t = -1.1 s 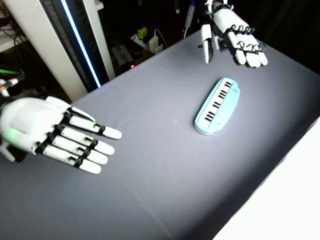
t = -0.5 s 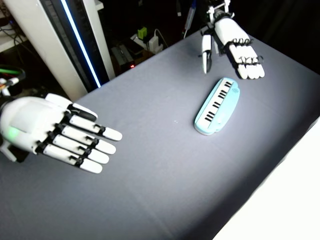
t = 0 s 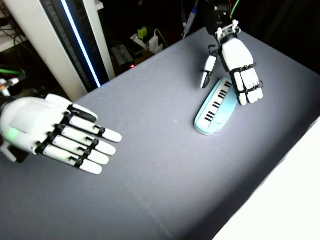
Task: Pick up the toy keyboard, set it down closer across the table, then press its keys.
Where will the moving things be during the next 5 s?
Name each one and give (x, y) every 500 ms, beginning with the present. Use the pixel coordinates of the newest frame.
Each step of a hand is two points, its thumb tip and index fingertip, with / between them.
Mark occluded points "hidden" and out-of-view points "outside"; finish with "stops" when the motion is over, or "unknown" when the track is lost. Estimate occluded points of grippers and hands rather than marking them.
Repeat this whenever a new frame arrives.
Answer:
light blue toy keyboard: (218, 106) (218, 106) (218, 107) (218, 106) (205, 105) (183, 113) (159, 130) (164, 137) stops
left robot hand: (97, 119)/(121, 139) (96, 120)/(119, 140) (96, 119)/(120, 139) (96, 118)/(120, 138) (96, 117)/(120, 138) (96, 116)/(120, 136) (96, 115)/(119, 136) (97, 113)/(121, 134) (110, 113)/(136, 131) (123, 113)/(152, 129) (127, 113)/(155, 132)
right robot hand: (202, 88)/(243, 104) (201, 96)/(238, 117) (203, 98)/(237, 118) (203, 98)/(235, 118) (192, 97)/(220, 119) (173, 102)/(196, 127) (153, 116)/(170, 148) (158, 122)/(169, 154) (182, 101)/(207, 120) (206, 79)/(245, 86) (214, 70)/(258, 71)

